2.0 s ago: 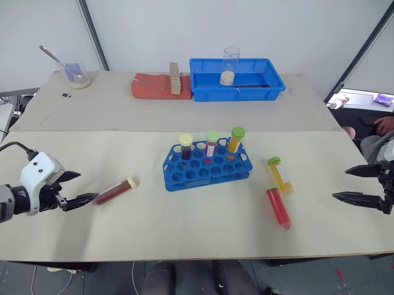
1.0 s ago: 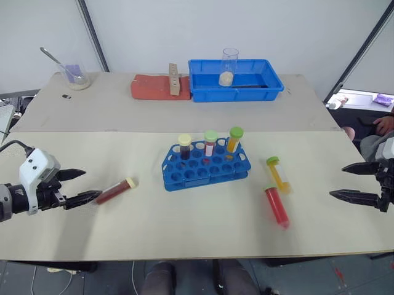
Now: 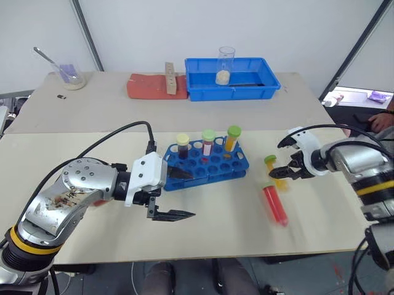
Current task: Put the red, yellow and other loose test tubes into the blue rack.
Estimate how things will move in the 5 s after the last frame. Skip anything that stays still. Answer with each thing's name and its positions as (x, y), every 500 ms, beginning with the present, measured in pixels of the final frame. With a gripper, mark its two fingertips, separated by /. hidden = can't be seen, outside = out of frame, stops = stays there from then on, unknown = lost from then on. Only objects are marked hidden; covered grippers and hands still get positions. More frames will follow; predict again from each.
yellow test tube with green cap: (278, 174) (278, 174) (277, 165) (252, 151) (243, 147) (235, 147) (235, 148) (238, 151) (240, 157) (241, 160) (241, 160)
left gripper: (194, 178)/(196, 214) (199, 180)/(201, 218) (198, 178)/(200, 214) (194, 165)/(197, 198) (193, 164)/(197, 196) (192, 165)/(197, 198) (192, 164)/(199, 194) (195, 161)/(202, 192) (196, 163)/(204, 194) (197, 169)/(202, 202) (206, 180)/(211, 215)
right gripper: (284, 167)/(268, 175) (277, 162)/(265, 171) (274, 155)/(266, 162) (251, 141)/(243, 148) (246, 137)/(234, 143) (241, 137)/(227, 142) (241, 139)/(227, 142) (245, 144)/(230, 145) (256, 156)/(239, 160) (274, 173)/(252, 184) (282, 189)/(265, 196)

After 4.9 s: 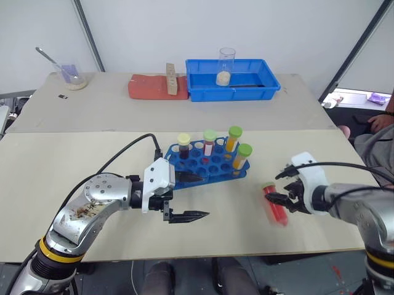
red test tube with pale green cap: (276, 204) (282, 203) (256, 193) (218, 162) (214, 153) (214, 155) (214, 161) (215, 164) (219, 164) stops
left gripper: (204, 179)/(210, 213) (211, 185)/(217, 220) (191, 178)/(197, 210) (173, 166)/(181, 196) (173, 162)/(181, 193) (173, 163)/(182, 192) (165, 163)/(174, 191) (127, 161)/(134, 188) (116, 168)/(123, 191) (120, 175)/(126, 198) (121, 178)/(125, 191)
right gripper: (283, 188)/(264, 196) (280, 191)/(268, 198) (252, 181)/(243, 188) (221, 149)/(208, 153) (220, 141)/(204, 143) (221, 144)/(205, 146) (221, 154)/(203, 165) (219, 172)/(206, 198) (206, 182)/(202, 216) (204, 184)/(201, 220) (210, 186)/(206, 222)

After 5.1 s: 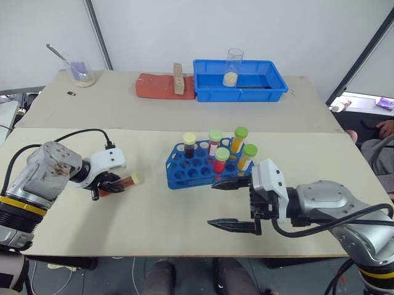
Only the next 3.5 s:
brown test tube with cream cap: (118, 186) (178, 162) (197, 156) (198, 157) (198, 157) (199, 158) (197, 162) (193, 168)
left gripper: (121, 179)/(125, 189) (180, 154)/(185, 165) (197, 149)/(204, 158) (197, 150)/(206, 158) (194, 152)/(206, 158) (195, 152)/(207, 159) (190, 156)/(203, 167) (175, 163)/(188, 186)
right gripper: (211, 187)/(207, 222) (233, 192)/(228, 226) (239, 187)/(231, 221) (241, 182)/(230, 215) (242, 178)/(230, 210) (241, 175)/(228, 207) (242, 171)/(229, 201) (246, 169)/(231, 197)

